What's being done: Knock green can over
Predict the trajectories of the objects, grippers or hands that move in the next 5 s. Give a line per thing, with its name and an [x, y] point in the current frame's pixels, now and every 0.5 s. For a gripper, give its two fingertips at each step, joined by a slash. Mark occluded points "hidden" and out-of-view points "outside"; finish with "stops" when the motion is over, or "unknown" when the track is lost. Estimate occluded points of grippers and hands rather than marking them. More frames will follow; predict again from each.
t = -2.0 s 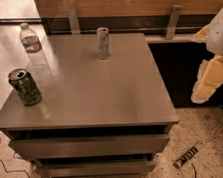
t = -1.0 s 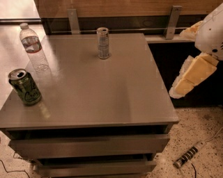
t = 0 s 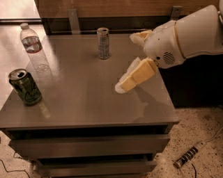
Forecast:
robot gripper: [118, 89]/[131, 37] [97, 91]/[112, 39] [88, 91]/[102, 38] [75, 90]/[90, 42] [65, 88]/[82, 44] [54, 91]/[72, 49] [43, 96]/[61, 55] [33, 101]/[52, 59] [23, 105]/[43, 63] [21, 99]/[35, 69] [18, 93]/[26, 75]

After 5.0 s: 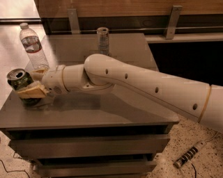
green soda can: [25, 88] [24, 88] [24, 89] [32, 83] [39, 78] [45, 76] [47, 78] [47, 82] [48, 86] [48, 90] [49, 90]
robot gripper: [18, 93]/[26, 75] [17, 93]/[25, 76] [17, 94]/[25, 76] [24, 89]/[31, 72] [32, 84]/[38, 69] [38, 83]/[43, 68] [40, 85]/[46, 70] [40, 90]/[46, 75] [40, 94]/[46, 79] [40, 98]/[45, 83] [41, 98]/[46, 83]

